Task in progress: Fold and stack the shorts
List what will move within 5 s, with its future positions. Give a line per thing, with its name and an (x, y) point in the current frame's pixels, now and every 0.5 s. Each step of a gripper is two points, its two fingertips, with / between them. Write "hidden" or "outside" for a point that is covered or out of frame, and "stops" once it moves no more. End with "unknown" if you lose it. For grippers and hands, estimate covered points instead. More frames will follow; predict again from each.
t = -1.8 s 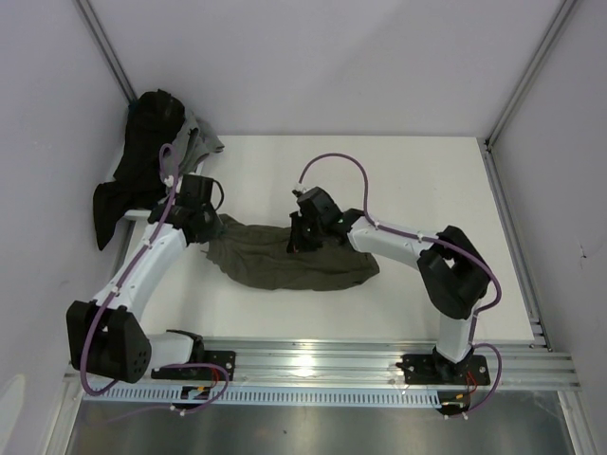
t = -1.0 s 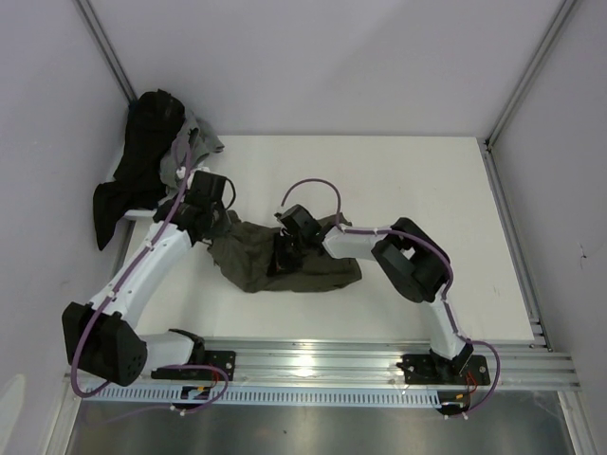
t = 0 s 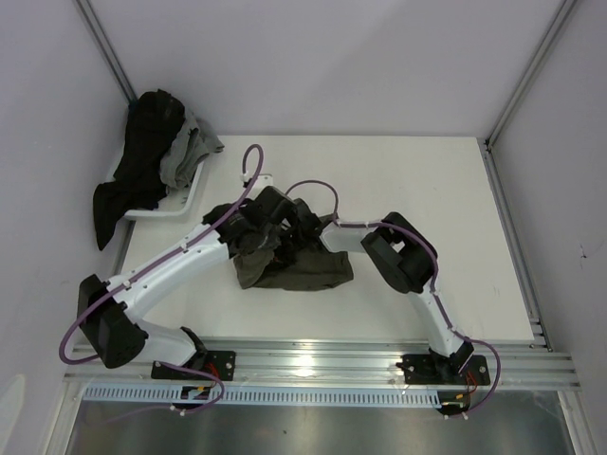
robot's left gripper: (264, 237)/(266, 237) (257, 224)/(259, 224) (258, 226)/(261, 226) (263, 222)/(266, 222) (277, 218)/(280, 218) (304, 229)/(307, 229) (316, 235)/(318, 235) (324, 240)/(326, 240) (325, 240)/(359, 241) (285, 221)/(319, 219) (292, 228)/(324, 229)
robot's right gripper: (258, 269)/(262, 270) (266, 245)/(276, 248) (331, 235)/(343, 238) (344, 250)/(358, 252) (337, 261)/(345, 262) (330, 270)/(341, 272) (346, 272)/(354, 275) (345, 271)/(353, 274) (355, 273)/(363, 276) (356, 257)/(369, 262) (340, 253)/(357, 259)

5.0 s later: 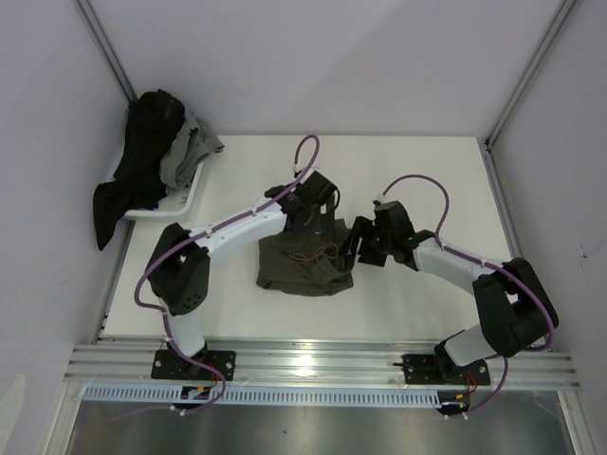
olive green shorts: (305, 257) (305, 257) (305, 257) (304, 257) (302, 253) (303, 253) (313, 253) stops
robot's left gripper: (292, 228)/(324, 229) (296, 225)/(326, 225) (299, 233)/(323, 233) (309, 233)/(309, 233) (301, 217)/(301, 217) (314, 227)/(314, 227) (334, 235)/(334, 235) (331, 235)/(331, 235) (325, 233)/(325, 233) (321, 232)/(321, 232) (319, 230)/(319, 230)
robot's right gripper: (340, 253)/(357, 259) (346, 251)/(346, 251) (348, 254)/(348, 254) (346, 254)/(346, 254) (329, 234)/(329, 234) (327, 237)/(327, 237) (337, 239)/(340, 241) (346, 231)/(359, 236) (335, 220)/(347, 218) (327, 228)/(334, 226) (329, 241)/(329, 241)

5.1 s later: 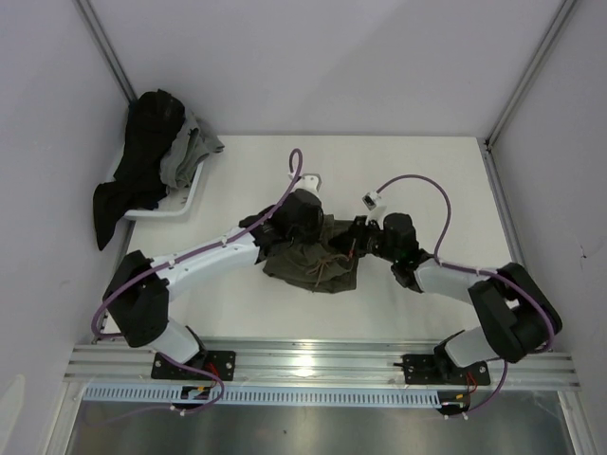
robot's left gripper: (319, 230)/(319, 230) (331, 236)/(331, 236) (335, 239)/(340, 239) (345, 244)/(366, 249) (316, 227)/(341, 229) (311, 236)/(337, 240) (327, 243)/(354, 252) (330, 249)/(356, 259) (324, 250)/(347, 259) (331, 255)/(344, 259) (331, 255)/(331, 255)
robot's right gripper: (329, 241)/(329, 241) (350, 265)/(350, 265) (341, 263)/(341, 263) (340, 268)/(340, 268) (350, 253)/(362, 258) (361, 258)/(377, 265) (363, 263)/(369, 266) (365, 259)/(365, 259) (365, 257)/(365, 257) stops

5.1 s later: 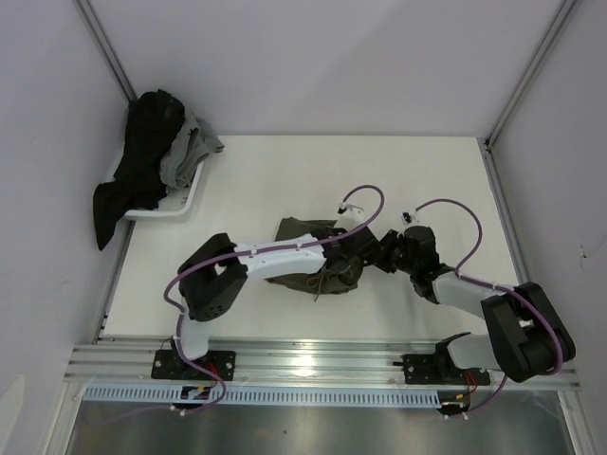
olive green shorts: (317, 256) (310, 254) (308, 254) (308, 251) stops
robot's left gripper: (330, 254)/(330, 254) (316, 243)/(316, 243) (316, 247)/(316, 247) (311, 242)/(311, 242) (322, 241)/(322, 241) (323, 244)/(335, 246) (316, 229)/(346, 230) (285, 219)/(317, 215) (277, 233)/(307, 229) (281, 240)/(308, 237) (283, 253)/(310, 255)
robot's right gripper: (360, 253)/(360, 253) (332, 232)/(332, 232) (331, 238)/(331, 238) (332, 235)/(332, 235) (329, 223)/(329, 223) (329, 226)/(329, 226) (328, 224)/(333, 226) (335, 208)/(350, 215) (331, 224)/(332, 224) (325, 252)/(325, 252) (326, 250)/(326, 250)

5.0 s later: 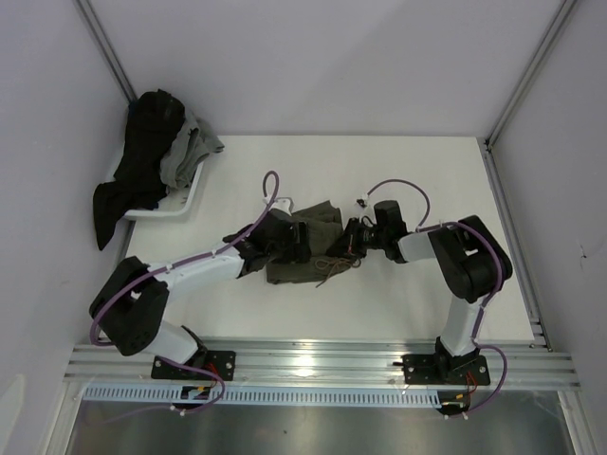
olive green shorts: (309, 246) (308, 246) (308, 246) (308, 246) (312, 244) (324, 238) (373, 225) (441, 223) (462, 185) (463, 161) (463, 151)
robot's left gripper: (282, 253)/(309, 253) (284, 259)/(312, 263) (284, 262)/(312, 267) (289, 254)/(319, 259) (286, 250)/(316, 254) (278, 251)/(308, 255) (265, 252)/(295, 253) (264, 256)/(294, 258) (268, 257)/(297, 260) (273, 253)/(302, 256) (268, 249)/(297, 251)
robot's right gripper: (327, 252)/(327, 253) (316, 227)/(317, 227) (310, 224)/(318, 229) (334, 209)/(352, 214) (331, 231)/(349, 236) (327, 242)/(330, 243) (389, 238)/(389, 238) (448, 245)/(448, 245) (466, 209)/(466, 209) (465, 168)/(465, 169) (477, 161)/(474, 188)

